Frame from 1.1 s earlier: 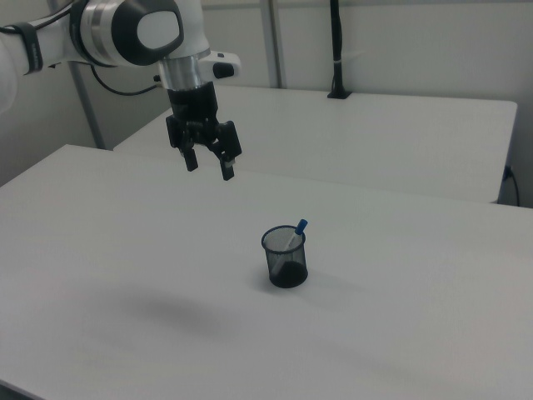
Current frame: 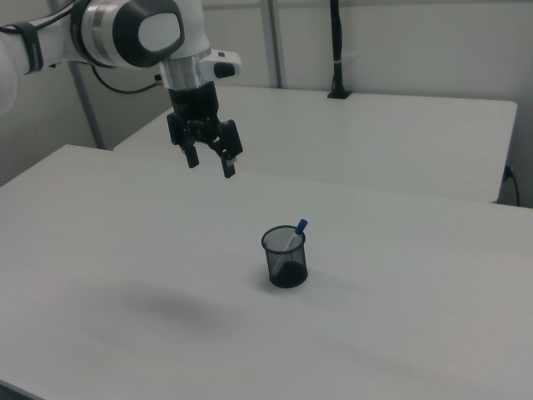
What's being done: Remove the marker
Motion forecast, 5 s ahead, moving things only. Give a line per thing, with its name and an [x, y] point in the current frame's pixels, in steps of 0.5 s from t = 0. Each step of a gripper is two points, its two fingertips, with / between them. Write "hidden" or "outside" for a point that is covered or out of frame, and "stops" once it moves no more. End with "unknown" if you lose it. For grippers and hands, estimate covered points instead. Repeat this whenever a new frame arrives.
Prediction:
blue and white marker: [289, 248] [289, 248] [289, 248] [289, 249] [290, 250] [284, 239] [270, 206] [251, 182] [203, 228] [161, 270] [166, 274]
gripper: [230, 176]/[197, 167] [276, 191]/[242, 181] [315, 213]/[283, 204] [315, 220]/[292, 212] [310, 225]/[298, 220] [306, 227]/[300, 224] [303, 179]/[297, 177] [258, 151]/[252, 149] [183, 209]/[177, 207] [179, 247]/[173, 246] [186, 250]/[163, 246]

